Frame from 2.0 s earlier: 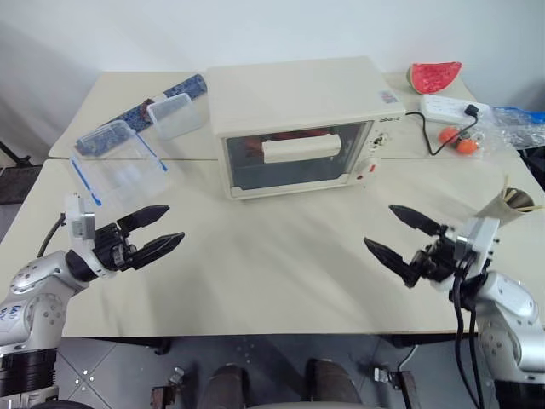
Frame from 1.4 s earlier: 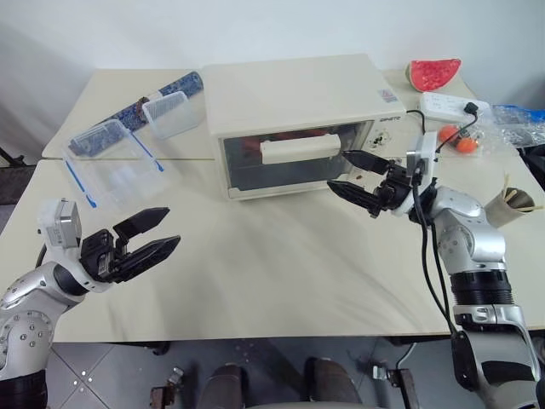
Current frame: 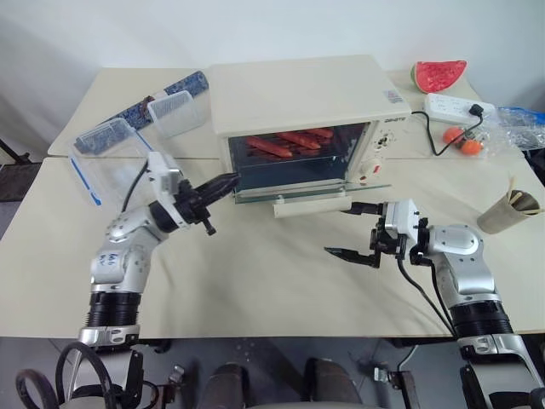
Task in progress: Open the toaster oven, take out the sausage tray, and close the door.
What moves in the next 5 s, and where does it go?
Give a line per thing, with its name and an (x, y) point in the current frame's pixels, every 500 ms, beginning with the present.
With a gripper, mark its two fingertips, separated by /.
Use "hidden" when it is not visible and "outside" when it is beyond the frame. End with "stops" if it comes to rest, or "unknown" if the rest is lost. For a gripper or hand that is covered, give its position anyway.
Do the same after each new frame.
glass toaster oven door with white handle: (305, 193) (308, 215) (302, 221) (298, 222) (294, 223) (290, 223) (287, 223) (287, 223) (288, 223) (294, 222) (294, 222)
ridged metal baking tray: (288, 142) (291, 142) (288, 142) (283, 142) (278, 142) (274, 141) (272, 142) (269, 146) (277, 167) (294, 198) (293, 209)
red sausage: (269, 147) (273, 147) (269, 147) (263, 147) (259, 147) (256, 147) (253, 147) (251, 153) (260, 176) (276, 206) (278, 217)
red sausage: (299, 139) (303, 140) (299, 139) (294, 139) (289, 139) (286, 139) (284, 139) (281, 143) (290, 164) (305, 194) (306, 203)
red sausage: (313, 130) (318, 131) (313, 130) (308, 129) (304, 129) (301, 128) (299, 129) (295, 132) (303, 152) (318, 180) (318, 187)
left gripper: (239, 175)/(240, 178) (251, 214)/(252, 216) (246, 236)/(248, 239) (217, 232)/(225, 240) (172, 225)/(200, 250) (179, 219)/(206, 246) (182, 219)/(208, 245) (187, 214)/(213, 241) (188, 213)/(213, 238) (190, 215)/(212, 235) (213, 225)/(226, 230)
right gripper: (339, 209)/(324, 249) (384, 235)/(365, 272) (380, 180)/(350, 213) (323, 148)/(295, 184) (300, 141)/(281, 157) (286, 150)/(283, 156) (287, 151)/(286, 154) (286, 157)/(285, 159) (297, 181)/(296, 183) (314, 211)/(313, 214) (317, 221)/(316, 223)

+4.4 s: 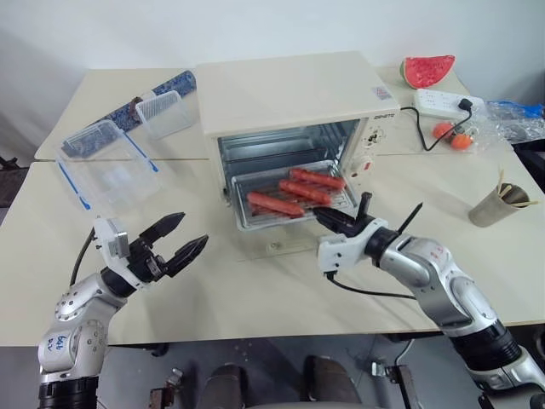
glass toaster oven door with white handle: (294, 222) (294, 222) (294, 222) (294, 222) (298, 222) (299, 222) (296, 222) (293, 222) (290, 219) (291, 201) (288, 160)
ridged metal baking tray: (294, 195) (294, 209) (290, 210) (285, 210) (282, 213) (261, 225) (207, 236) (146, 247) (118, 253) (123, 252) (147, 250)
red sausage: (275, 204) (278, 216) (274, 218) (269, 220) (273, 219) (259, 230) (208, 241) (150, 252) (124, 258) (130, 257) (152, 255)
red sausage: (305, 192) (307, 203) (302, 203) (298, 204) (296, 205) (279, 217) (226, 224) (164, 229) (135, 233) (140, 233) (165, 234)
red sausage: (318, 178) (319, 187) (313, 186) (307, 186) (307, 186) (290, 199) (231, 204) (163, 207) (132, 210) (138, 212) (167, 212)
left gripper: (185, 213)/(209, 236) (209, 225)/(223, 229) (231, 225)/(238, 231) (253, 225)/(253, 233) (256, 219)/(257, 224) (240, 226)/(241, 230) (189, 243)/(191, 247) (131, 261)/(134, 265) (105, 271)/(108, 274) (109, 270)/(112, 273) (130, 265)/(133, 268)
right gripper: (313, 209)/(313, 211) (318, 221)/(317, 223) (313, 221)/(313, 223) (309, 221)/(308, 223) (308, 222)/(307, 225) (314, 216)/(309, 243) (335, 220)/(331, 242) (360, 227)/(358, 235) (360, 228)/(359, 230) (348, 202)/(347, 205) (352, 163)/(348, 171)

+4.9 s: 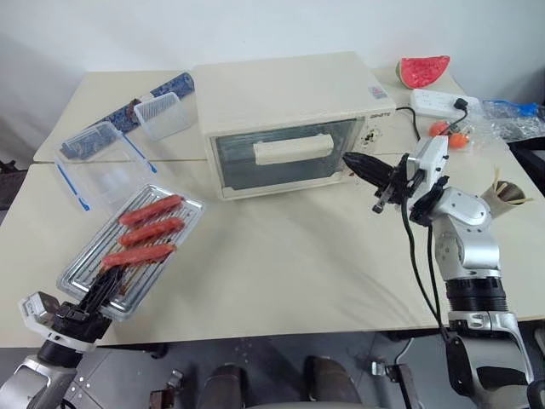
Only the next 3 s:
glass toaster oven door with white handle: (287, 160) (294, 161) (296, 161) (304, 162) (309, 162) (303, 162) (299, 163)
ridged metal baking tray: (133, 250) (205, 252) (275, 256) (311, 253) (315, 253) (310, 256) (307, 260)
red sausage: (140, 255) (203, 258) (268, 263) (302, 261) (307, 261) (311, 257) (319, 251)
red sausage: (151, 232) (222, 241) (292, 254) (327, 257) (338, 252) (336, 250) (333, 251)
red sausage: (151, 210) (232, 220) (307, 240) (345, 246) (351, 247) (346, 248) (342, 250)
left gripper: (118, 266)/(121, 269) (181, 260)/(182, 264) (247, 255)/(248, 258) (284, 248)/(284, 251) (290, 248)/(290, 252) (260, 243)/(265, 247) (190, 222)/(206, 245)
right gripper: (344, 153)/(342, 157) (382, 203)/(370, 230) (411, 249)/(393, 290) (422, 269)/(401, 312) (424, 268)/(400, 311) (418, 265)/(395, 309) (409, 265)/(392, 312)

